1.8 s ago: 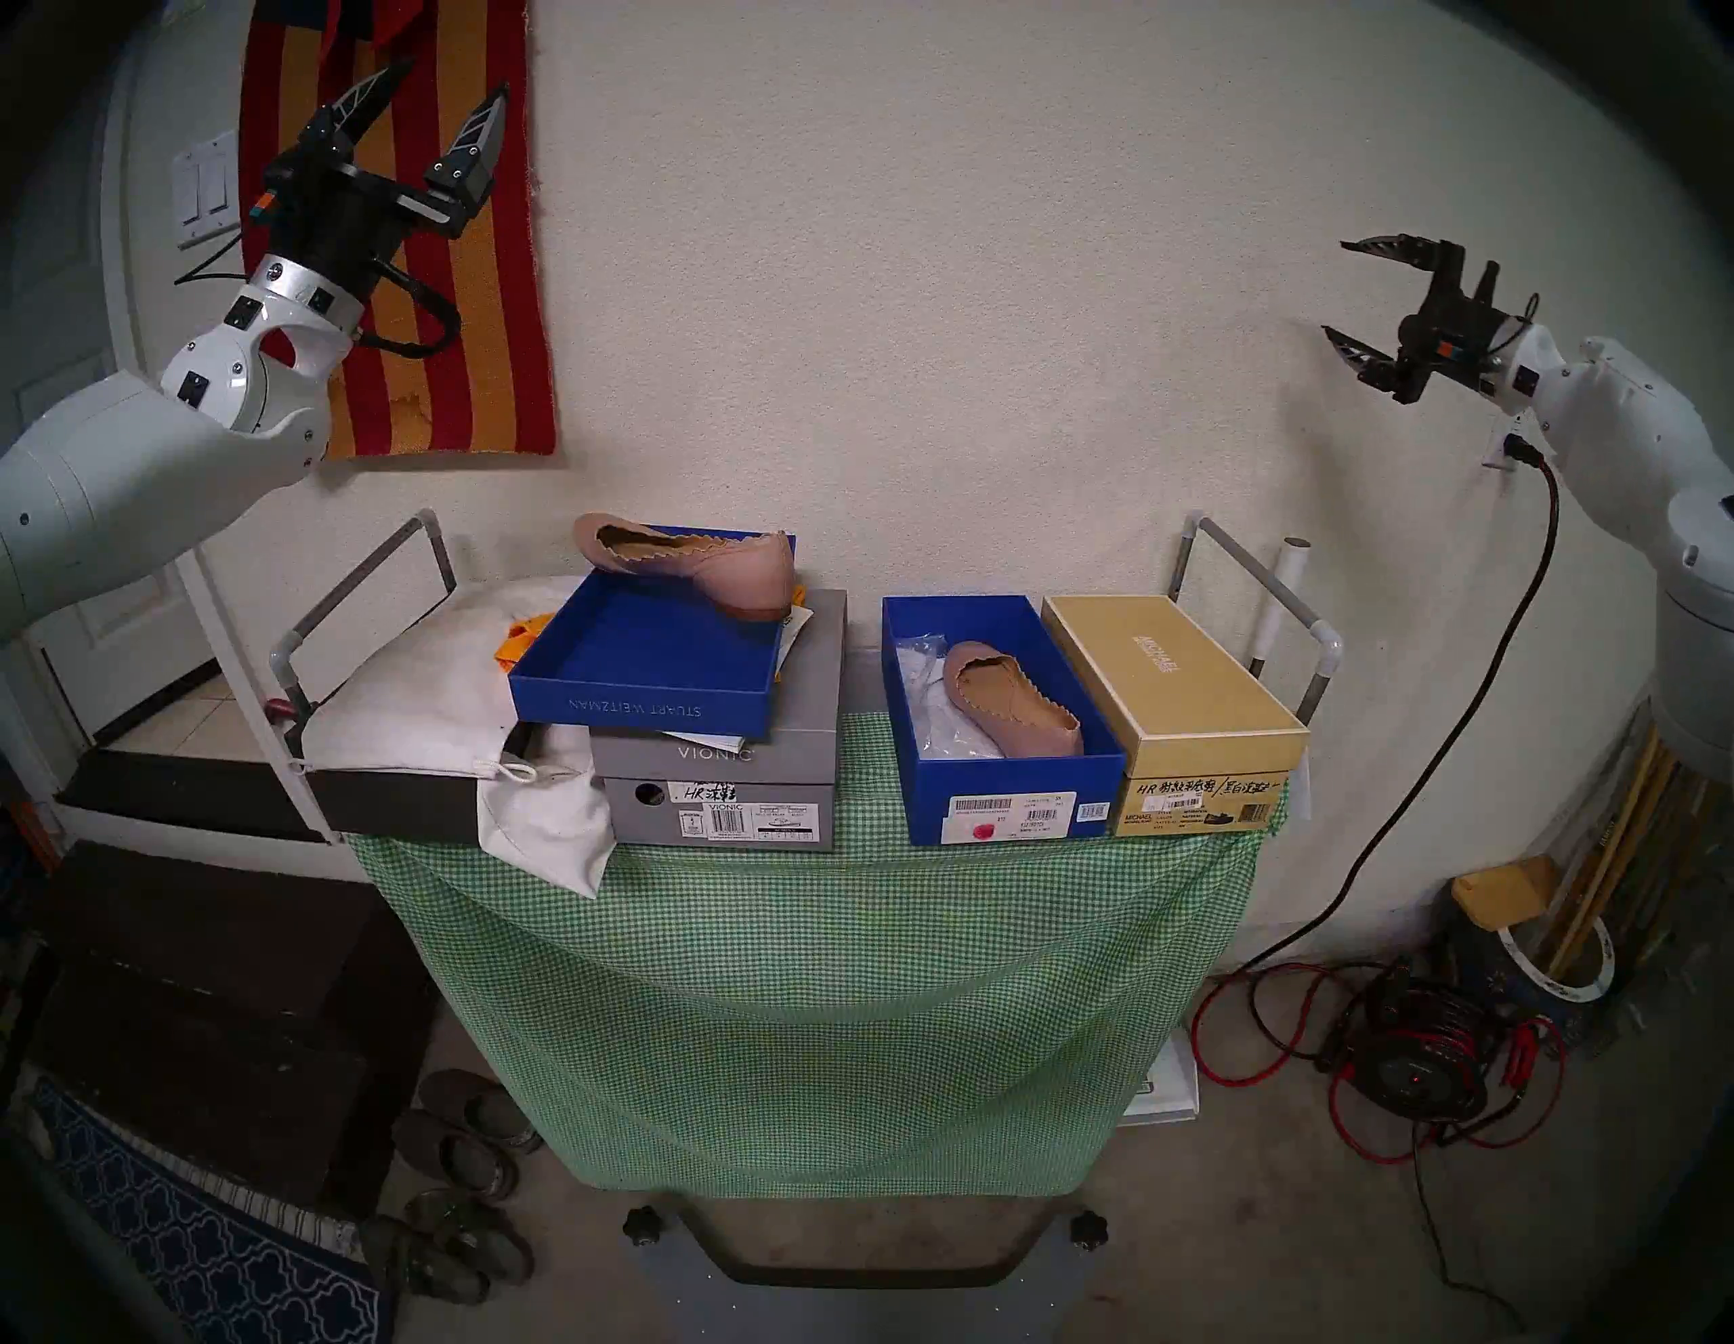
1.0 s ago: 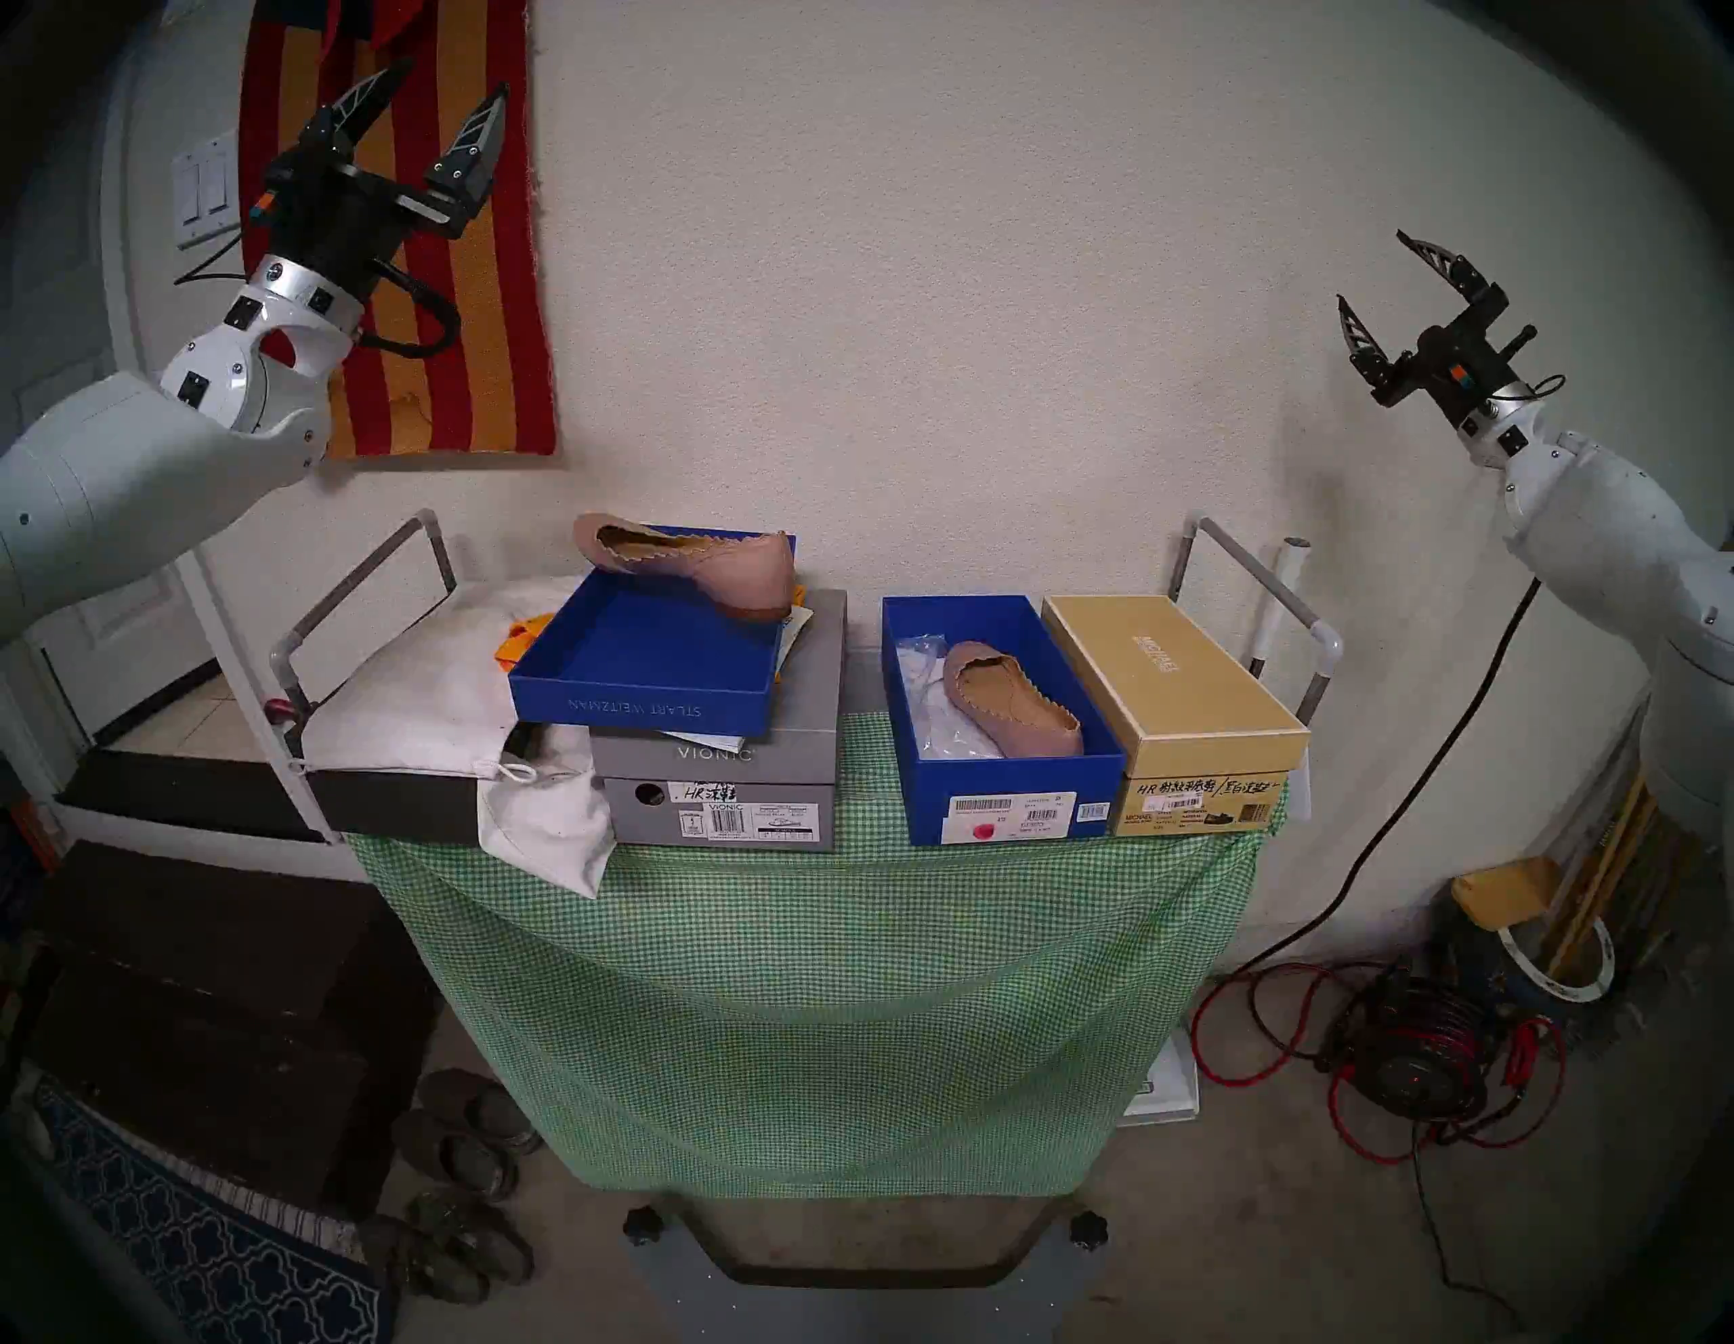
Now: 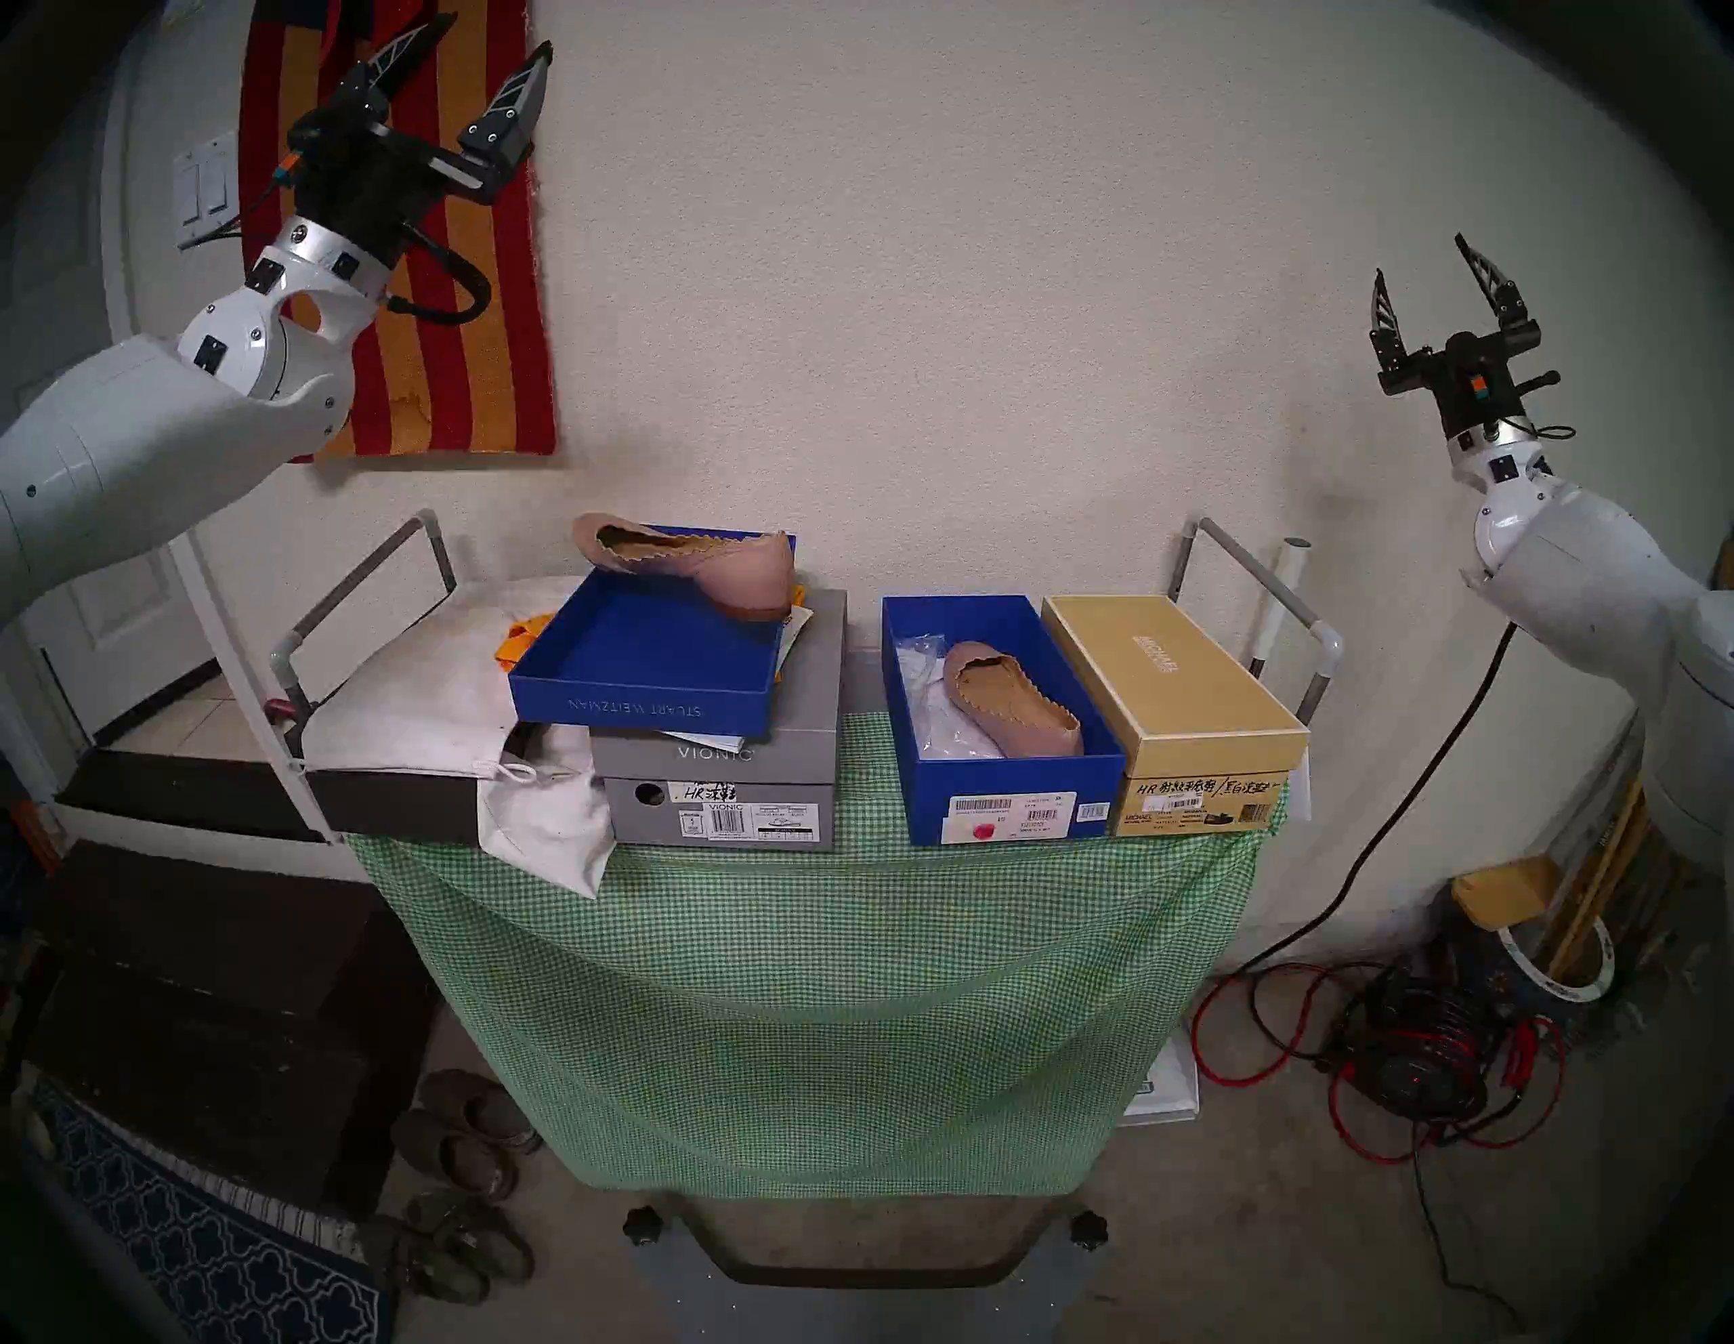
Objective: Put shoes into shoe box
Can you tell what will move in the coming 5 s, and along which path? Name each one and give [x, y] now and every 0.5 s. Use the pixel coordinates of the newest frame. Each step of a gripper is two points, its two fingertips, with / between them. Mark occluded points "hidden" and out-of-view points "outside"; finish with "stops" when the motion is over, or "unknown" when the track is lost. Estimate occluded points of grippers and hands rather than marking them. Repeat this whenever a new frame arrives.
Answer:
pink flat shoe: [699, 564] [699, 564] [699, 564] [699, 564] [699, 564] [699, 564] [699, 564] [699, 564] [751, 503] [811, 339] [834, 400]
robot's left gripper: outside/[544, 44] [551, 25]/[631, 61] [754, 202]/[806, 311] [665, 218]/[704, 330] [654, 431]/[664, 537] [675, 497]/[664, 605] [669, 509]/[652, 607] [681, 516]/[676, 604] [731, 560]/[731, 566] [794, 346]/[794, 355] [793, 439]/[791, 447]
robot's right gripper: [1457, 256]/[1391, 274] [1470, 269]/[1402, 274] [1474, 274]/[1404, 275] [1463, 268]/[1389, 274] [1458, 262]/[1381, 271] [1459, 255]/[1381, 267] [1474, 264]/[1398, 275] outside/[1427, 278] outside/[1465, 278] outside/[1482, 289] outside/[1497, 299]

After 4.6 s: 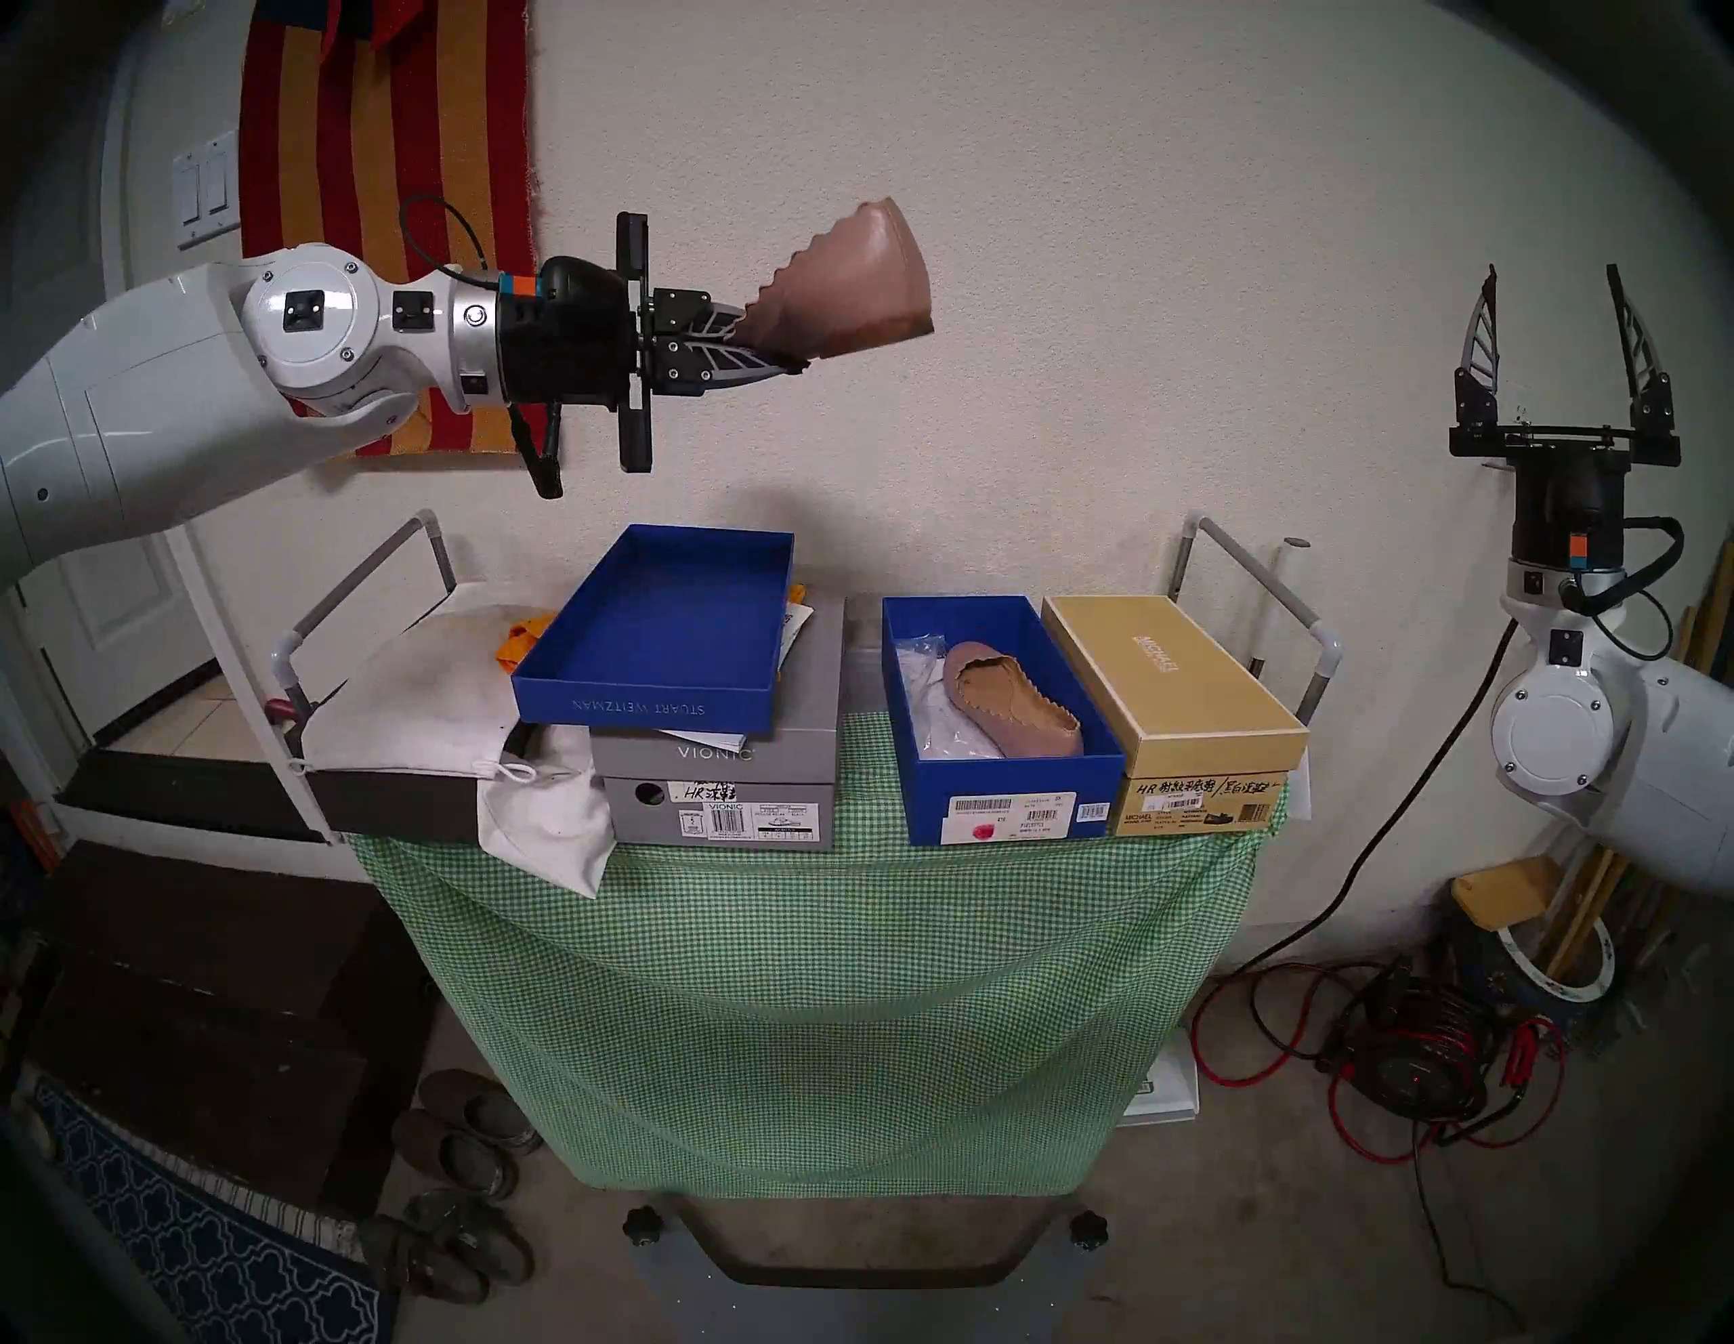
pink flat shoe: [824, 301] [837, 425] [891, 461] [914, 528] [938, 592] [966, 637] [994, 683] [997, 686] [1000, 691] [996, 696] [976, 703]
robot's left gripper: [799, 346]/[799, 355] [804, 433]/[802, 441] [865, 457]/[861, 464] [859, 538]/[854, 543] [918, 573]/[912, 577] [961, 616]/[956, 620] [965, 667]/[960, 671] [968, 676]/[962, 679] [971, 685]/[966, 689] [979, 691]/[974, 694] [1016, 651]/[947, 703]

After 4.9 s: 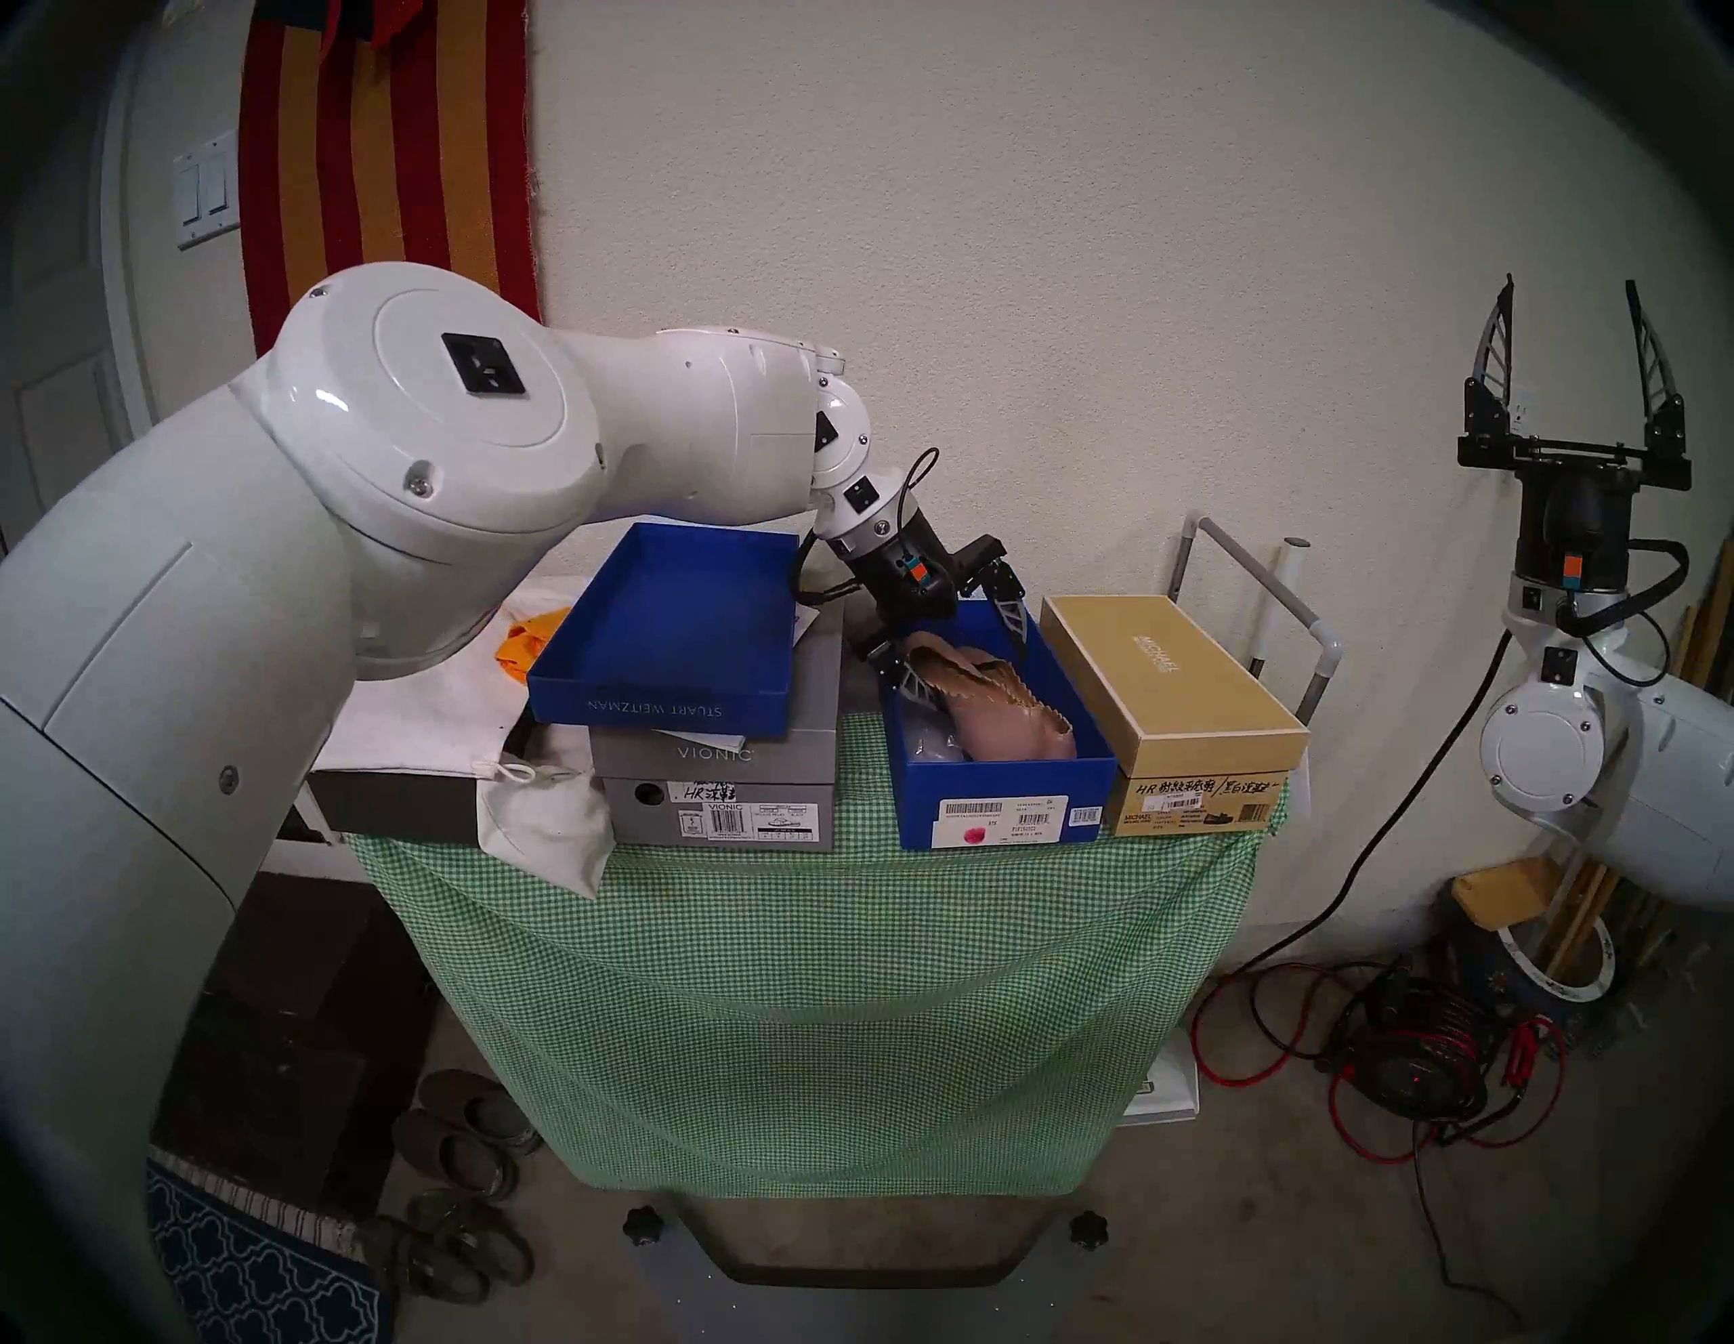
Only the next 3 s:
pink flat shoe: [984, 702] [947, 709] stops
robot's left gripper: [1019, 656]/[950, 707] [1003, 612]/[933, 668] [1009, 506]/[949, 582] [994, 214]/[982, 325] outside/[788, 61] [557, 20]/[616, 61] [439, 108]/[503, 145]

